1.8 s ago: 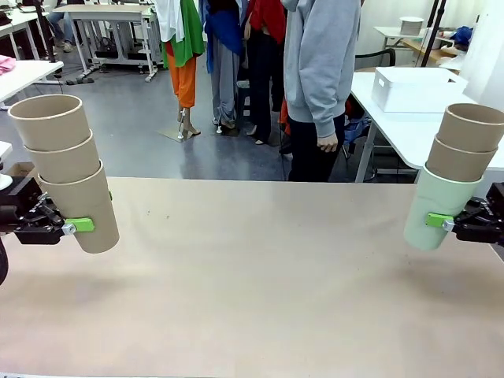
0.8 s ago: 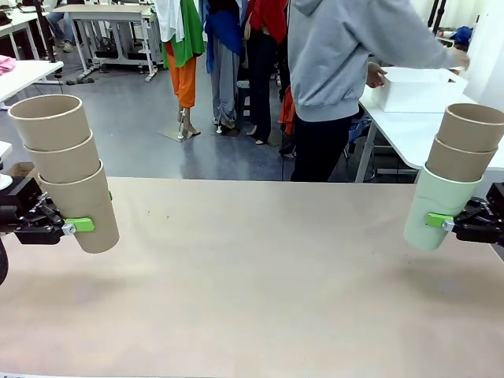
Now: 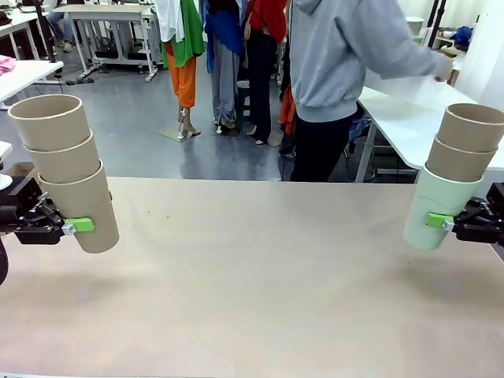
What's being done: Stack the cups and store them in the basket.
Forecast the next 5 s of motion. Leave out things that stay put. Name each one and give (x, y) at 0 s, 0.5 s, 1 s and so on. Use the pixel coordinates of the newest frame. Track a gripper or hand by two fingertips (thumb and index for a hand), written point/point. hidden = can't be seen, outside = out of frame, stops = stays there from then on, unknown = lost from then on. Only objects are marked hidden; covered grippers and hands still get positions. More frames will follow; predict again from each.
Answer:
white plastic basket: (406, 74) (396, 68) (383, 81) (370, 93) (346, 112) (316, 135) (285, 158) (276, 188) (283, 208) (285, 206) (278, 206)
hand on the left: (449, 65)/(445, 80) (416, 58)/(419, 65) (378, 68)/(382, 77) (340, 77)/(345, 89) (299, 90)/(304, 104) (256, 104)/(260, 121) (213, 118)/(215, 138) (191, 143)/(194, 165) (189, 160)/(194, 185) (191, 158)/(196, 182) (186, 163)/(191, 188)
hand on the right: outside (378, 41)/(380, 49) (388, 50)/(385, 61) (397, 60)/(389, 72) (391, 77)/(382, 91) (376, 98)/(368, 114) (360, 119)/(354, 137) (361, 146)/(354, 165) (372, 164)/(363, 183) (374, 161)/(365, 180) (369, 158)/(361, 176)

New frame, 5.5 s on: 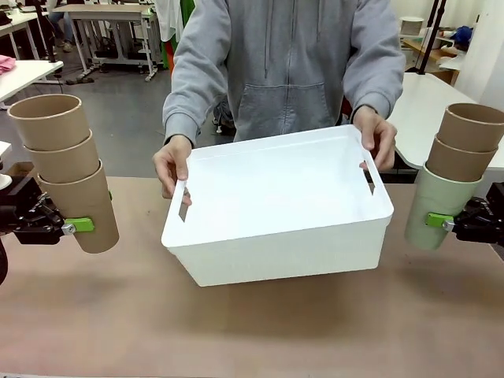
stack of three brown cups: (67, 172) (66, 163) (87, 139) (175, 128) (260, 159) (264, 185) (268, 212) (266, 228) (260, 238) (260, 239) (261, 233)
hand on the left: (183, 178)/(190, 203) (179, 186)/(190, 209) (175, 187)/(188, 210) (175, 188)/(187, 212) (175, 189)/(186, 213) (176, 189)/(187, 213) (178, 189)/(189, 213) (180, 189)/(191, 212) (181, 190)/(192, 212) (180, 181)/(190, 204) (178, 166)/(187, 192)
hand on the right: (369, 148)/(361, 165) (363, 143)/(357, 159) (360, 147)/(354, 160) (359, 150)/(352, 161) (359, 151)/(352, 162) (357, 152)/(350, 163) (356, 153)/(349, 163) (358, 156)/(351, 165) (359, 158)/(352, 167) (362, 157)/(354, 167) (367, 155)/(358, 166)
robot's left gripper: (93, 223)/(110, 195) (93, 223)/(110, 196) (86, 191)/(108, 167) (170, 195)/(184, 170) (242, 206)/(245, 181) (245, 224)/(245, 201) (252, 248)/(250, 223) (250, 255)/(250, 226) (239, 234)/(241, 205) (135, 165)/(152, 137) (17, 149)/(48, 117)

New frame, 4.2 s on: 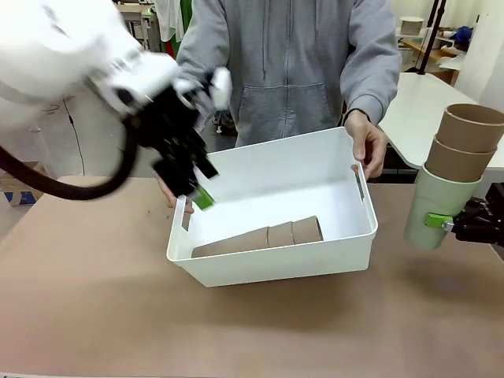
stack of three brown cups: (259, 243) (260, 236) (261, 230) (264, 226) (271, 229) (278, 232) (283, 234) (283, 237) (283, 239) stops
stack of green and brown cups: (452, 175) (452, 175) (452, 175) (452, 174) (452, 170) (451, 166) (445, 149) (407, 101) (337, 115) (306, 158) (281, 187)
white plastic basket: (274, 209) (275, 205) (275, 201) (276, 198) (275, 197) (275, 196) (275, 196) (275, 198) (273, 201) stops
hand on the left: (181, 190)/(192, 212) (179, 175)/(189, 199) (177, 161)/(186, 187) (177, 147)/(184, 175) (184, 139)/(189, 168) (192, 130)/(194, 161) (198, 124)/(199, 156) (198, 127)/(199, 159) (195, 130)/(196, 161) (194, 134)/(196, 165) (195, 135)/(197, 165)
hand on the right: (359, 158)/(352, 168) (364, 156)/(356, 167) (369, 154)/(359, 166) (372, 155)/(362, 167) (371, 167)/(359, 177) (370, 178)/(356, 187) (369, 188)/(354, 195) (369, 191)/(354, 198) stops
robot's left gripper: (214, 209)/(220, 180) (74, 147)/(98, 118) (10, 148)/(42, 114) (14, 153)/(45, 120) stops
robot's right gripper: (416, 196)/(425, 216) (416, 196)/(425, 216) (416, 196)/(425, 216) (416, 196)/(425, 216) (416, 196)/(425, 216) (416, 196)/(425, 216) (415, 172)/(423, 190) (385, 130)/(384, 146) (345, 148)/(339, 168) (324, 177)/(317, 201) (301, 196)/(294, 221)

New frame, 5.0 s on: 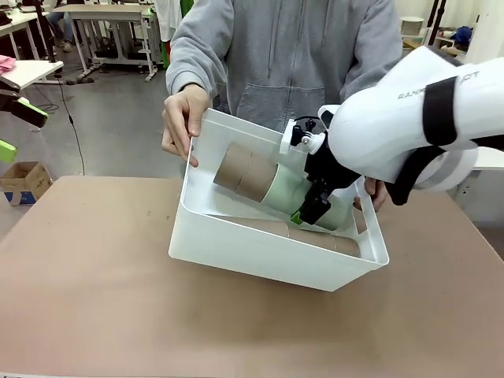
stack of three brown cups: (285, 241) (287, 239) (289, 237) (289, 230) (288, 215) (286, 200) (287, 185) (290, 165) (292, 140) (300, 117) (337, 103)
stack of green and brown cups: (281, 187) (281, 194) (282, 200) (283, 200) (284, 190) (286, 179) (289, 167) (292, 149) (291, 127) (298, 106) (337, 94)
white plastic basket: (276, 203) (277, 202) (279, 201) (279, 196) (276, 187) (273, 178) (274, 167) (280, 150) (286, 127) (298, 106) (334, 94)
hand on the left: (195, 135)/(197, 165) (196, 134)/(198, 164) (197, 133)/(199, 163) (195, 131)/(197, 160) (189, 127)/(193, 155) (183, 123)/(188, 150) (182, 115)/(189, 141) (194, 102)/(200, 125) (209, 87)/(215, 106) (234, 74)/(239, 90) (300, 72)/(302, 85)
hand on the right: (370, 193)/(355, 202) (371, 191)/(356, 200) (371, 190)/(357, 198) (371, 182)/(358, 190) (370, 163)/(358, 173) (369, 145)/(358, 157) (369, 129)/(359, 141) (365, 113)/(357, 126) (353, 93)/(348, 107) (346, 74)/(343, 89) (357, 61)/(357, 74)
robot's right gripper: (301, 196)/(294, 221) (299, 196)/(292, 222) (304, 180)/(297, 207) (384, 112)/(388, 131) (484, 107)/outside (485, 115)/outside stops

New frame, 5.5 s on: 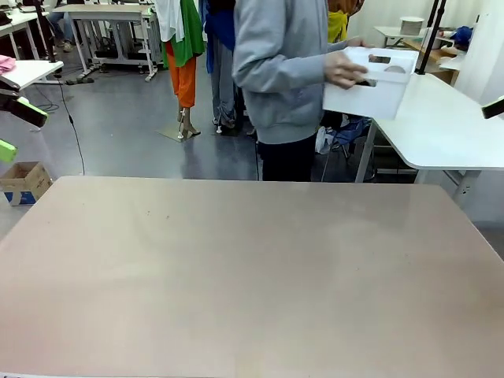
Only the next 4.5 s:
stack of three brown cups: (373, 89) (402, 68) (409, 67) (424, 87) (432, 100) stops
stack of green and brown cups: (376, 81) (400, 57) (409, 61) (422, 81) (429, 93) stops
white plastic basket: (369, 82) (403, 57) (409, 61) (425, 79) (433, 92) stops
hand on the left: (366, 70)/(364, 80) (409, 50)/(407, 61) (425, 49)/(421, 57) (445, 72)/(440, 80) (456, 87)/(450, 94) (422, 102)/(417, 109) (367, 126)/(362, 132) (330, 143)/(326, 147) (311, 139)/(304, 150) (312, 139)/(305, 150)
hand on the right: (369, 47)/(372, 58) (385, 28)/(387, 36) (383, 34)/(381, 39) (401, 52)/(401, 59) outside outside outside outside outside outside

